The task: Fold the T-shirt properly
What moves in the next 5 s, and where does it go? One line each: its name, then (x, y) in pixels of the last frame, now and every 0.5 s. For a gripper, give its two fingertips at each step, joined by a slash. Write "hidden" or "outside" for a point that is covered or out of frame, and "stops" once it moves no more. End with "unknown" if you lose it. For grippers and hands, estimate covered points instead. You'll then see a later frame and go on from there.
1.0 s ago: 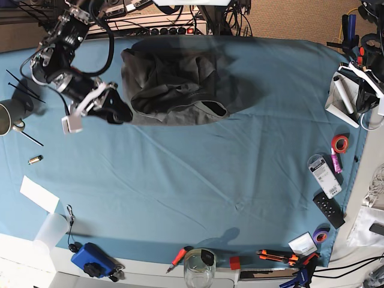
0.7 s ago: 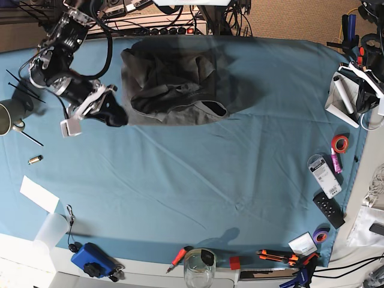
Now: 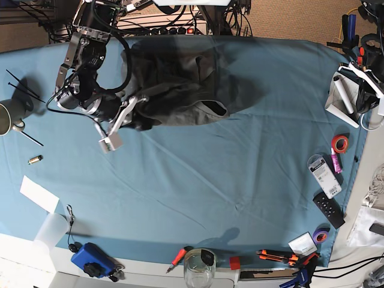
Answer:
dark grey T-shirt: (175, 88) (179, 89) (179, 81) (178, 81) stops
robot's left gripper: (359, 113)/(359, 112) (359, 113)/(359, 113) (359, 113)/(359, 113) (359, 113)/(359, 113) (359, 113)/(359, 113) (359, 113)/(359, 113) (362, 114)/(361, 114) (363, 109)/(362, 109) (358, 79)/(358, 78) (343, 32)/(343, 32) (330, 4)/(330, 4)
robot's right gripper: (148, 122)/(148, 122) (184, 90)/(184, 90) (206, 83)/(206, 83) (187, 78)/(187, 78) (193, 88)/(193, 88) (150, 95)/(149, 95) (124, 111)/(124, 111) (80, 88)/(79, 89) (82, 53)/(82, 53) (83, 18)/(83, 18) outside

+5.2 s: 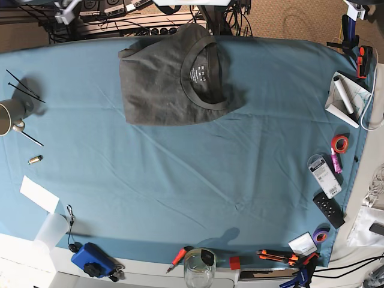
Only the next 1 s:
robot's right gripper: outside outside (125, 0)/(125, 0)

